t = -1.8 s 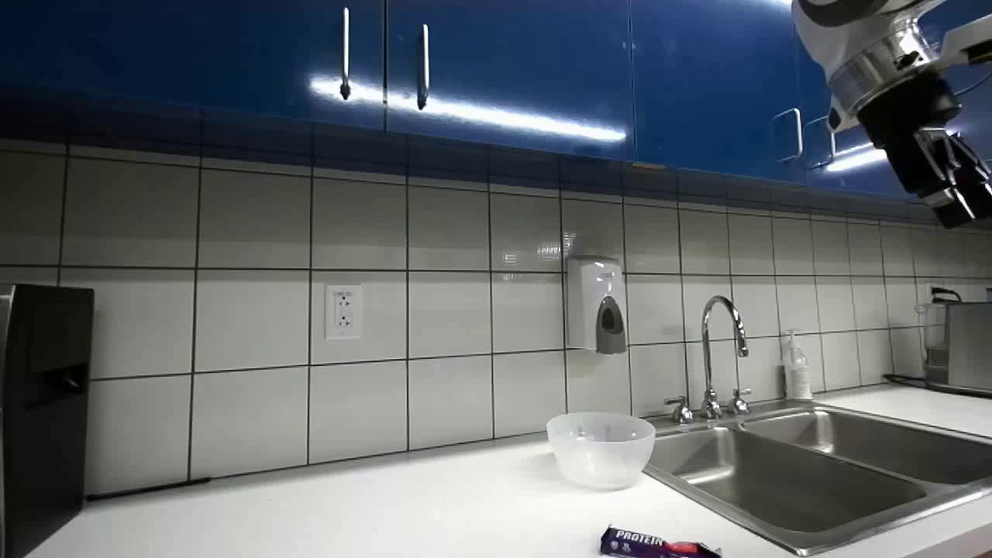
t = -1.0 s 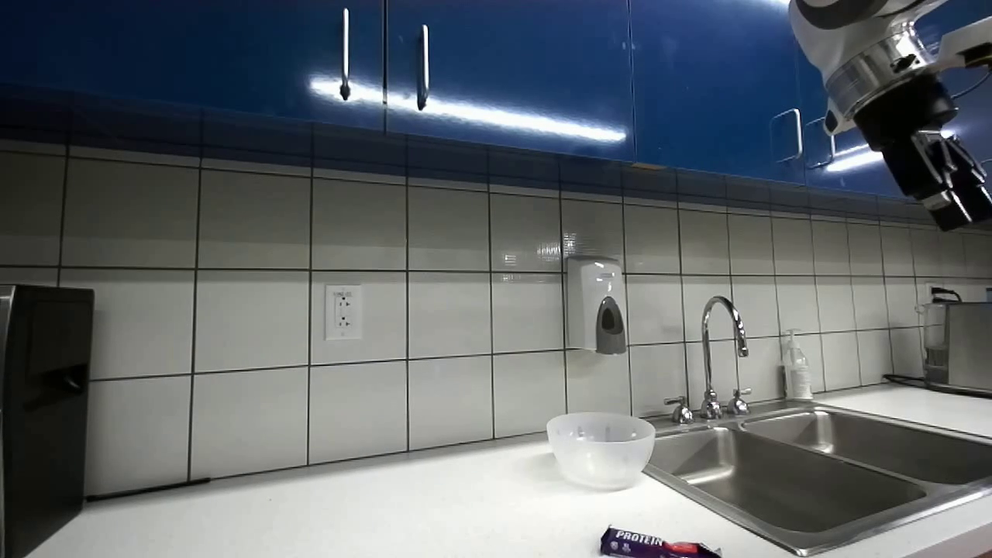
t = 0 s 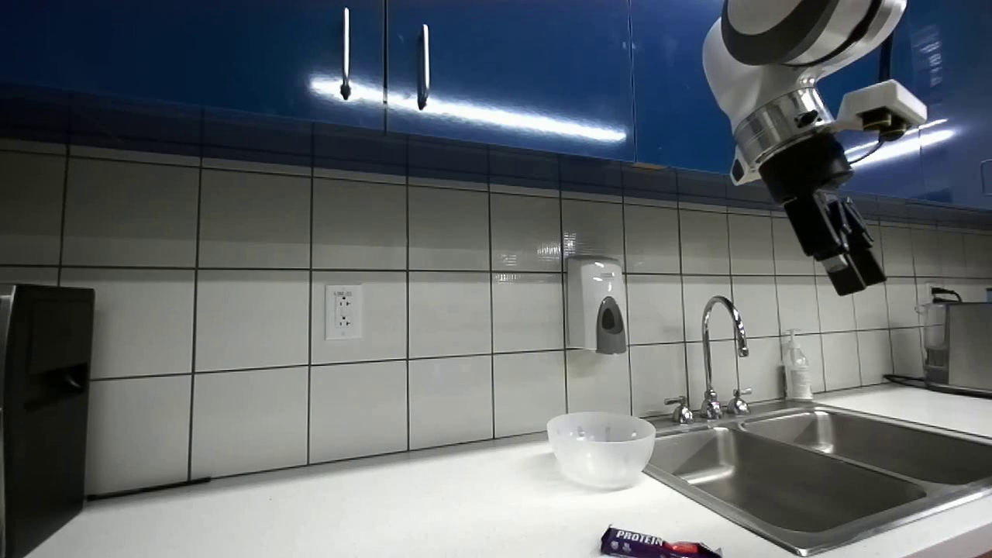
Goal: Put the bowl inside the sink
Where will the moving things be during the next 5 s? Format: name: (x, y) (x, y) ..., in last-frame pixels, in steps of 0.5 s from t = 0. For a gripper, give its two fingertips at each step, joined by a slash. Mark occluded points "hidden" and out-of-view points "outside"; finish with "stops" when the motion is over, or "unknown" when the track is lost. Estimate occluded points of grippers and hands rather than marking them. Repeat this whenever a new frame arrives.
gripper: (872, 283)/(857, 291) (807, 322)/(780, 331) (758, 361)/(720, 375) (693, 370)/(655, 384) (633, 381)/(594, 396) (601, 394)/(563, 410) (598, 405)/(561, 422) (596, 405)/(559, 421) (601, 412)/(565, 428) (604, 428)/(567, 446) (603, 449)/(566, 467)

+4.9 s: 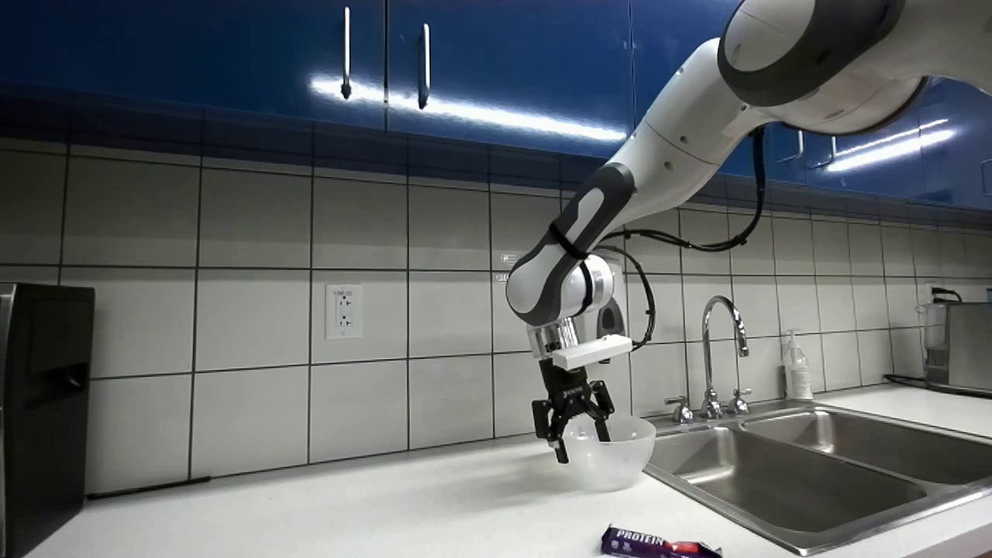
translucent white plastic bowl: (601, 450) (601, 450) (601, 450) (601, 450) (601, 450) (608, 452) (616, 454) (624, 452) (645, 443) (686, 440) (726, 435)
gripper: (603, 443)/(567, 461) (603, 458)/(566, 477) (602, 458)/(566, 477) (598, 456)/(562, 475) (592, 460)/(563, 474) (580, 467)/(573, 471) (578, 461)/(575, 462) (585, 457)/(582, 459) (601, 451)/(598, 452) (637, 446)/(634, 447) (677, 441)/(674, 442)

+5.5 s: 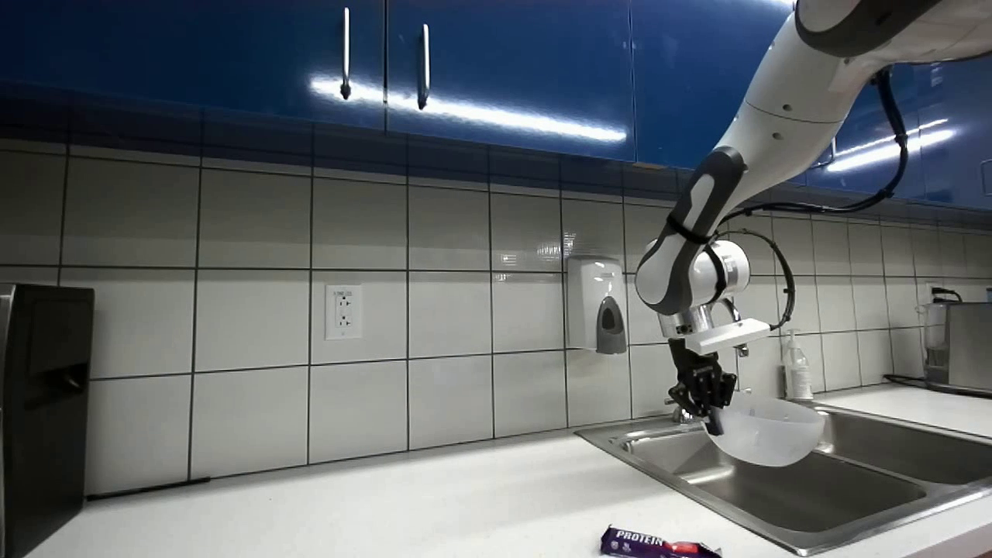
translucent white plastic bowl: (764, 429) (783, 438) (784, 460) (784, 483) (778, 492) (773, 498) stops
gripper: (717, 434)/(714, 435) (739, 444)/(737, 445) (750, 471)/(747, 472) (746, 494)/(744, 496) (741, 508)/(739, 509) (743, 492)/(725, 503) (748, 470)/(717, 488) (745, 438)/(712, 452) (770, 435)/(736, 446) (797, 441)/(758, 451) (837, 453)/(794, 463)

